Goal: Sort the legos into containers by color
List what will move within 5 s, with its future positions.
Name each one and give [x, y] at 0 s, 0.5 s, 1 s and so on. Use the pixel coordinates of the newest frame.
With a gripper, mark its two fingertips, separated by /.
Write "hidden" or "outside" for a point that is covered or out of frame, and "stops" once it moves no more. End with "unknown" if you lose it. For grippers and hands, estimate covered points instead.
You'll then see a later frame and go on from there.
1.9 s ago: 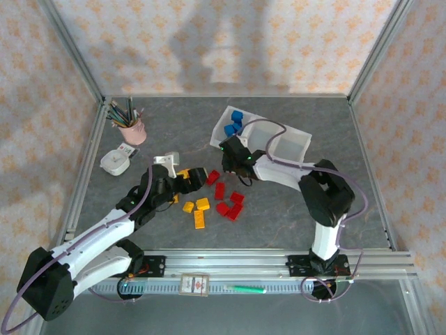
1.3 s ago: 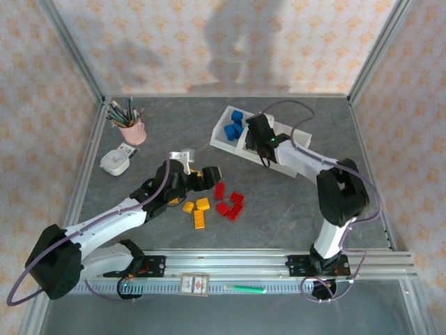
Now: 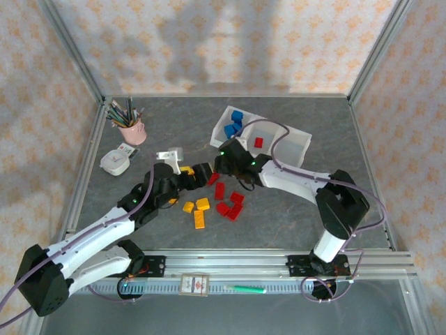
long red lego brick: [213, 177] hidden hidden [214, 180] [216, 179] [235, 160] [255, 147] [260, 148] stops
robot's left gripper: [190, 167]/[209, 165] [175, 174]/[196, 170] [172, 175]/[194, 170] [171, 174]/[193, 170] [171, 174]/[193, 170] [179, 174]/[200, 171] [193, 173]/[212, 170] [194, 169]/[214, 166] [187, 168]/[207, 165] [176, 175]/[196, 171] [174, 175]/[194, 171]
robot's right gripper: [221, 163]/[237, 164] [207, 178]/[224, 178] [202, 174]/[218, 175] [208, 173]/[218, 174] [211, 173]/[218, 173] [232, 146]/[238, 148] [258, 135]/[263, 137] [255, 128]/[265, 132] [231, 153]/[246, 155] [215, 184]/[233, 183] [214, 188]/[229, 187]

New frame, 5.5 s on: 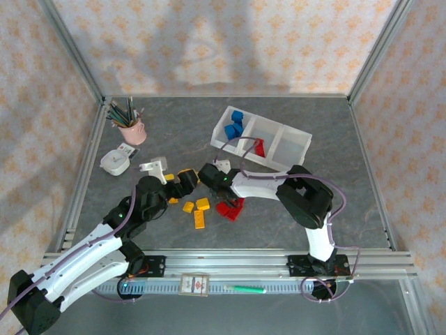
robot's left gripper: [173, 175]/[193, 171] [175, 175]/[196, 171] [190, 167]/[210, 164] [193, 163]/[213, 160] [190, 163]/[211, 160] [182, 172]/[202, 169] [180, 177]/[200, 174] [180, 177]/[200, 174] [180, 178]/[200, 174] [186, 175]/[206, 172] [202, 163]/[222, 161]
robot's right gripper: [219, 188]/[227, 187] [224, 163]/[230, 164] [256, 136]/[262, 137] [255, 121]/[266, 124] [246, 133]/[260, 135] [229, 177]/[247, 176] [229, 197]/[250, 194] [229, 197]/[245, 197] [230, 196]/[241, 196] [240, 165]/[250, 166] [257, 128]/[268, 131]

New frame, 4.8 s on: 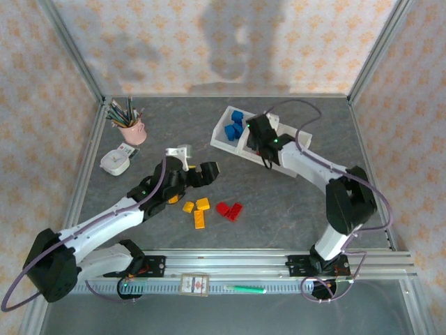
small red lego brick: [222, 208] [222, 208] [222, 208] [222, 208] [222, 208] hidden hidden hidden hidden hidden [262, 138]
robot's left gripper: [196, 167]/[216, 165] [205, 158]/[226, 157] [200, 160]/[220, 159] [181, 174]/[202, 172] [174, 188]/[194, 184] [173, 189]/[194, 185] [173, 190]/[194, 186] [185, 175]/[206, 173] [196, 163]/[216, 161] [193, 162]/[213, 161] [182, 178]/[202, 177]
robot's right gripper: [255, 138]/[265, 141] [254, 124]/[270, 128] [238, 144]/[256, 145] [220, 184]/[239, 179] [215, 208]/[230, 199] [218, 212]/[227, 205] [219, 204]/[224, 201] [248, 146]/[255, 146] [256, 129]/[268, 130] [238, 145]/[255, 145] [234, 193]/[255, 195]

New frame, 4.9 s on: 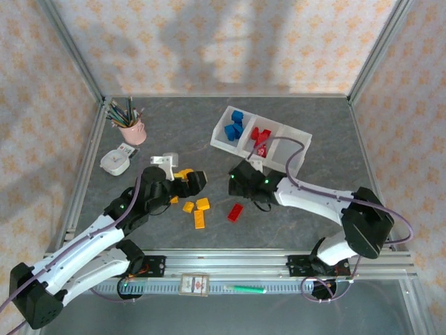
long red lego brick: [235, 211] [235, 211] hidden hidden hidden hidden hidden [263, 130] stops
robot's left gripper: [183, 175]/[204, 173] [181, 186]/[201, 184] [180, 188]/[200, 185] [181, 188]/[201, 186] [182, 186]/[203, 184] [194, 167]/[214, 165] [200, 157]/[220, 155] [198, 156]/[218, 153] [182, 165]/[202, 162] [169, 177]/[190, 172] [165, 180]/[186, 174]
robot's right gripper: [235, 186]/[255, 187] [228, 210]/[250, 215] [230, 213]/[242, 215] [234, 213]/[241, 214] [239, 192]/[245, 194] [253, 144]/[259, 146] [256, 124]/[268, 127] [249, 127]/[264, 130] [224, 163]/[242, 161] [201, 195]/[221, 190] [195, 205]/[213, 200]

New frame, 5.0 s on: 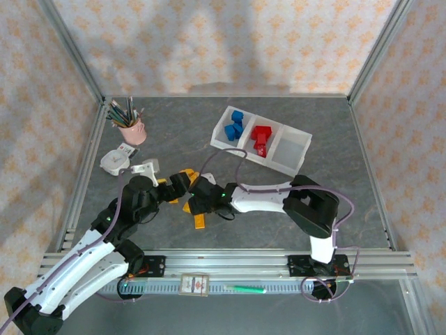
robot's left gripper: [165, 180]/[186, 174] [165, 180]/[185, 174] [165, 180]/[186, 174] [183, 173]/[203, 168] [201, 165]/[221, 162] [198, 163]/[218, 161] [178, 168]/[199, 165] [159, 178]/[181, 172] stops
robot's right gripper: [195, 205]/[213, 200] [198, 203]/[208, 200] [210, 190]/[219, 189] [266, 156]/[274, 159] [291, 138]/[300, 143] [275, 134]/[290, 140] [224, 159]/[243, 160] [190, 179]/[211, 177] [186, 177]/[208, 175] [195, 179]/[215, 178] [206, 181]/[222, 179]

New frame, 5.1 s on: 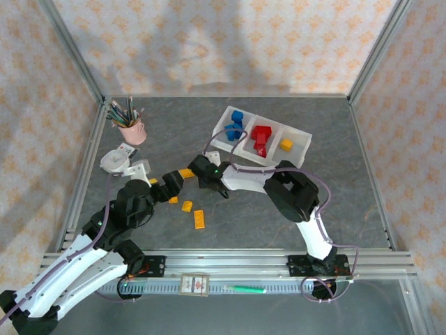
long yellow lego brick: hidden hidden [210, 180] hidden hidden [286, 153] [289, 156] [291, 158] stops
robot's left gripper: [156, 180]/[178, 172] [156, 180]/[178, 172] [157, 180]/[179, 173] [178, 177]/[199, 173] [208, 171]/[229, 171] [213, 169]/[234, 169] [204, 162]/[226, 162] [179, 168]/[201, 166] [155, 176]/[178, 168] [143, 180]/[164, 169] [139, 181]/[160, 169]
robot's right gripper: [206, 178]/[222, 176] [202, 173]/[214, 170] [208, 172]/[214, 170] [240, 158]/[247, 158] [291, 145]/[297, 148] [287, 142]/[296, 146] [272, 137]/[284, 140] [220, 164]/[235, 163] [184, 176]/[204, 171] [174, 174]/[197, 169] [180, 174]/[198, 169]

